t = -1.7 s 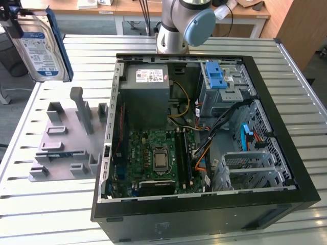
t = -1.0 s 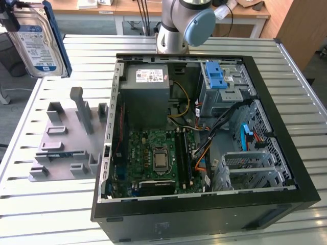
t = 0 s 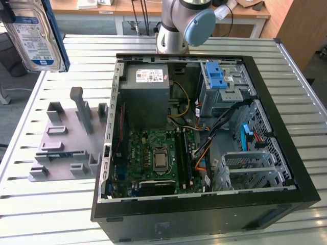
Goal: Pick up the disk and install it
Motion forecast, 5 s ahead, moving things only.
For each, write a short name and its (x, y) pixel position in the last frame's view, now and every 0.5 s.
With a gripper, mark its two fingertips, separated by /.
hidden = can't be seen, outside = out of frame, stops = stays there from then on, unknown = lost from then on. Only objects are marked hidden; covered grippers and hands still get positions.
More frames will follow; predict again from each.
hard drive in blue caddy: (35, 34) (34, 31) (32, 27) (31, 24) (30, 21) (28, 17) (27, 12) stops
black robot gripper: (9, 22)/(14, 15) (7, 18)/(12, 11) (5, 14)/(10, 8) (3, 11)/(8, 5) (2, 6)/(6, 2) (0, 2)/(4, 0) outside outside outside outside outside

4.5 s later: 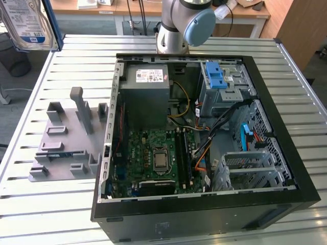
hard drive in blue caddy: (26, 9) (28, 10) (30, 10) (32, 11) (33, 12) (33, 15) (33, 19) (34, 21) (38, 22) (43, 22) (47, 23)
black robot gripper: outside outside outside outside outside outside outside (2, 4)/(6, 0) (6, 5)/(10, 0) (11, 6)/(15, 0) (16, 6)/(20, 0)

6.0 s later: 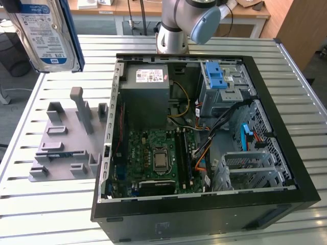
hard drive in blue caddy: (48, 29) (48, 30) (49, 32) (53, 34) (58, 37) (64, 38) (69, 40) (75, 40) (79, 41) (83, 41) (87, 41)
black robot gripper: (15, 12)/(19, 6) (16, 14)/(20, 8) (17, 16)/(21, 9) (20, 18)/(25, 12) (26, 21)/(30, 14) (32, 23)/(36, 16) (39, 24)/(42, 18) (45, 25)/(49, 18) (50, 25)/(53, 19) (54, 26)/(57, 19) (59, 26)/(62, 20)

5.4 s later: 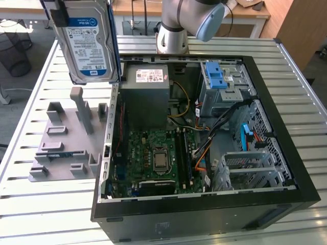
hard drive in blue caddy: (90, 41) (94, 42) (99, 42) (105, 42) (112, 42) (122, 43) (128, 44) (133, 44) (138, 44) (142, 44) (148, 44)
black robot gripper: (62, 27)/(65, 20) (67, 27)/(71, 20) (73, 27)/(76, 20) (80, 27)/(82, 21) (88, 28)/(91, 21) (99, 28)/(101, 22) (107, 29)/(109, 22) (112, 29)/(114, 22) (118, 29)/(119, 23) (123, 29)/(125, 23) (129, 30)/(130, 23)

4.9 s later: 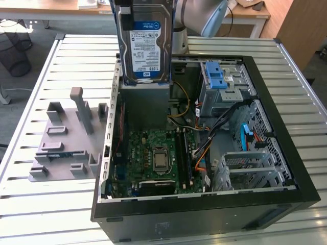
hard drive in blue caddy: (146, 44) (153, 45) (161, 45) (168, 45) (175, 45) (177, 48) (179, 50) (180, 53) (182, 55) (187, 57) (190, 58)
black robot gripper: (128, 30)/(129, 23) (136, 30)/(137, 23) (144, 31)/(145, 24) (153, 31)/(153, 24) (161, 32)/(161, 24) (162, 34)/(162, 27) (164, 37)/(164, 29) (166, 39)/(166, 32) (167, 42)/(167, 34) (173, 43)/(173, 35) (176, 45)/(175, 37)

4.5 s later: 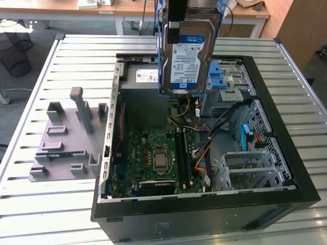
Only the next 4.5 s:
hard drive in blue caddy: (187, 57) (190, 58) (192, 61) (194, 64) (194, 65) (195, 65) (196, 65) (197, 67) (198, 71) (200, 79)
black robot gripper: (173, 43)/(173, 35) (176, 45)/(175, 37) (178, 48)/(177, 40) (180, 51)/(179, 43) (181, 51)/(180, 44) (181, 52)/(181, 44) (182, 52)/(181, 44) (183, 54)/(182, 46) (184, 59)/(183, 51) (185, 66)/(185, 58)

